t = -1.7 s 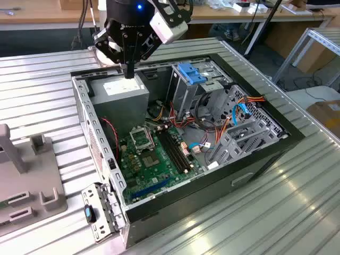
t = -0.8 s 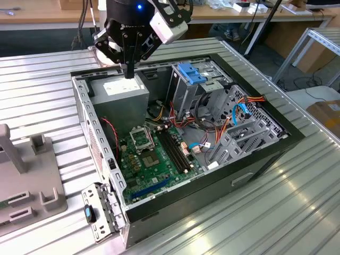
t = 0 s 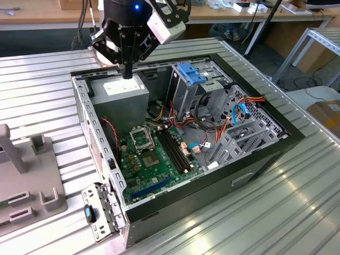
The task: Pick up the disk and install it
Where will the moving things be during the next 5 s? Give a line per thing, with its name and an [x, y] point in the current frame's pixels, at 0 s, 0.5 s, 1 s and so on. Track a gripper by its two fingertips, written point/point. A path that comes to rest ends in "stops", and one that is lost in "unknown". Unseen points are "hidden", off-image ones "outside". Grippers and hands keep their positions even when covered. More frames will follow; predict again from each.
gripper: [127, 77]/[126, 77] [124, 77]/[124, 77] [122, 78]/[122, 78] [120, 78]/[119, 78] [118, 78]/[117, 78] [115, 79]/[114, 79] [112, 79]/[112, 79] [110, 80]/[110, 80] [108, 80]/[108, 80] [105, 81]/[105, 81] [102, 81]/[101, 81]

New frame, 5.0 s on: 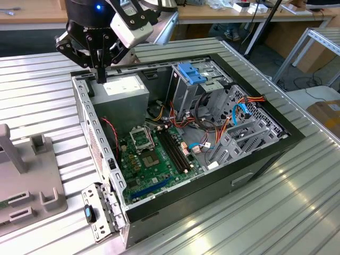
gripper: [102, 81]/[101, 81] [99, 82]/[99, 82] [96, 82]/[96, 82] [94, 82]/[94, 83] [90, 83]/[90, 83] [88, 84]/[88, 84] [85, 84]/[85, 84] [83, 85]/[82, 85] [80, 85]/[80, 85] [77, 85]/[77, 85] [77, 85]/[76, 86]

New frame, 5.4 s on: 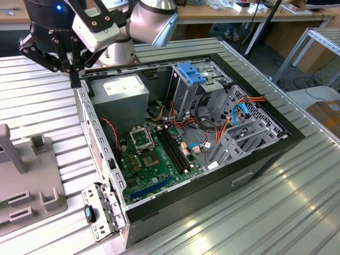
gripper: [77, 86]/[76, 86] [76, 86]/[75, 86] [73, 86]/[72, 86] [67, 87]/[67, 87] [63, 88]/[62, 88] [59, 89]/[59, 89] [55, 89]/[55, 89] [53, 90]/[53, 90] [50, 90]/[50, 90] [48, 91]/[48, 91] [46, 91]/[46, 91]

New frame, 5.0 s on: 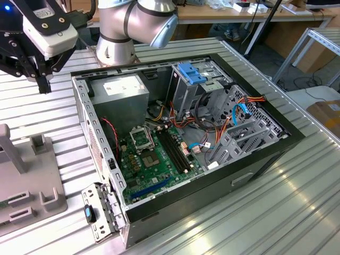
gripper: [46, 91]/[46, 91] [44, 91]/[43, 91] [42, 92]/[41, 92] [40, 92]/[39, 92] [39, 92]/[38, 92] [37, 93]/[36, 93] [34, 93]/[34, 93] [30, 94]/[30, 94] [26, 94]/[26, 94] [23, 95]/[22, 95] [20, 95]/[20, 96]

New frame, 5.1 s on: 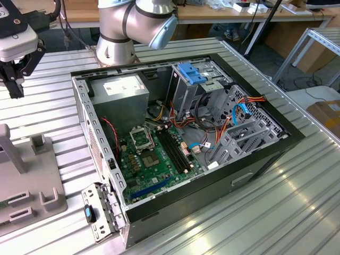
gripper: [20, 96]/[19, 96] [18, 96]/[17, 96] [14, 97]/[14, 97] [14, 97]/[13, 97] [14, 97]/[13, 97] [12, 97]/[11, 97] [6, 98]/[5, 98] outside stops

